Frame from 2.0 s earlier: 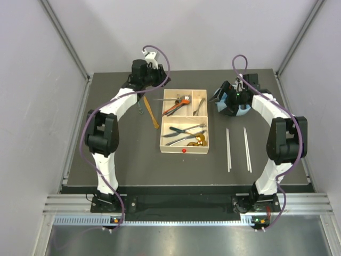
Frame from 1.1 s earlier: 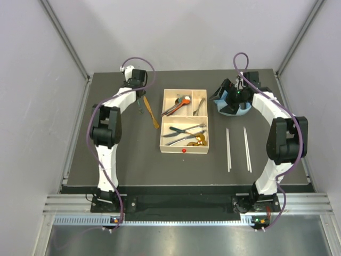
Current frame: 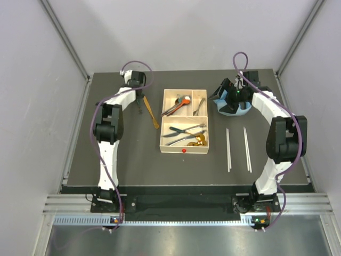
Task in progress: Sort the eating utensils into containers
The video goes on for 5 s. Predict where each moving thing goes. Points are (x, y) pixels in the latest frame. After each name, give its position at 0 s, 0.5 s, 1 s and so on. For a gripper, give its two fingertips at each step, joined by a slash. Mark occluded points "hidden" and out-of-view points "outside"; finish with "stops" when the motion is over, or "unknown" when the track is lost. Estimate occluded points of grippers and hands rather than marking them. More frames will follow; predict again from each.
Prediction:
iridescent gold spoon: (137, 99) (139, 99) (139, 101) (137, 126) (136, 126) (135, 126) (136, 126) (136, 126) (138, 122) (140, 115) (142, 110)
robot's left gripper: (133, 99)/(137, 98) (134, 98)/(137, 97) (138, 100)/(138, 100) (137, 122)/(137, 122) (137, 113)/(137, 113) (135, 120)/(137, 120) (135, 124)/(138, 123) (135, 124)/(138, 124) (138, 125)/(138, 125) (142, 112)/(142, 112) (142, 111)/(142, 111)

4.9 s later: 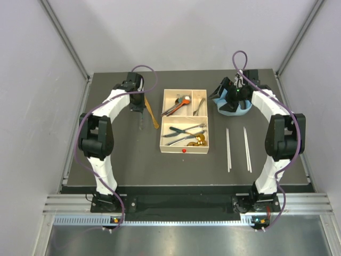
iridescent gold spoon: (141, 112) (151, 96) (170, 99) (175, 103) stops
robot's left gripper: (142, 111)/(142, 111) (151, 94)/(151, 94) (173, 100)/(173, 100) (176, 104)/(176, 104) (178, 106)/(179, 106) (174, 105)/(179, 105) (169, 91)/(174, 91) (145, 107)/(150, 105) (145, 115)/(150, 113) (146, 116)/(151, 114) (150, 116)/(153, 115)
robot's right gripper: (209, 98)/(219, 108) (209, 98)/(220, 109) (209, 102)/(220, 112) (209, 103)/(220, 114) (209, 103)/(219, 113) (209, 103)/(219, 113) (209, 103)/(219, 114) (208, 102)/(219, 113) (210, 100)/(222, 110) (214, 99)/(227, 108) (214, 99)/(226, 108)

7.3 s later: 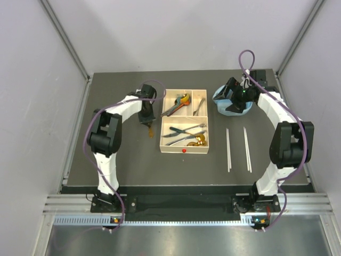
gold knife: (149, 120) (146, 123) (145, 125) (145, 127) stops
robot's left gripper: (149, 126)/(149, 126) (144, 129)/(148, 129) (146, 129)/(146, 129) (146, 133)/(146, 133) (146, 130)/(146, 130) (143, 131)/(148, 130) (145, 133)/(148, 133) (147, 133)/(147, 133) (147, 132)/(147, 132) (146, 132)/(146, 132) (144, 131)/(150, 130)

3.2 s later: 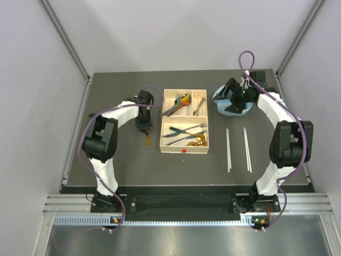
gold knife: (145, 128) (146, 128) (146, 128) (146, 128) (146, 128) (146, 128) (143, 130) (141, 130) (141, 131) (140, 131) (138, 131)
robot's left gripper: (147, 133)/(147, 133) (147, 133)/(147, 133) (147, 131)/(147, 131) (143, 132)/(149, 131) (147, 128)/(149, 128) (147, 130)/(147, 130) (142, 135)/(147, 134) (140, 124)/(145, 123) (138, 127)/(143, 127) (142, 128)/(142, 128) (141, 128)/(145, 128)

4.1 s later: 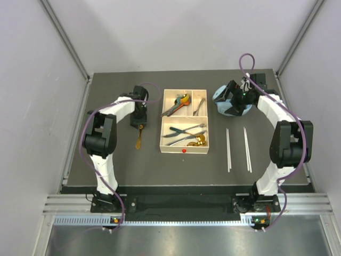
robot's left gripper: (138, 128)/(143, 128) (143, 128)/(143, 128) (140, 128)/(145, 128) (138, 131)/(144, 129) (137, 137)/(143, 134) (137, 136)/(144, 133) (140, 134)/(141, 133) (142, 134)/(142, 134) (145, 134)/(146, 134) stops

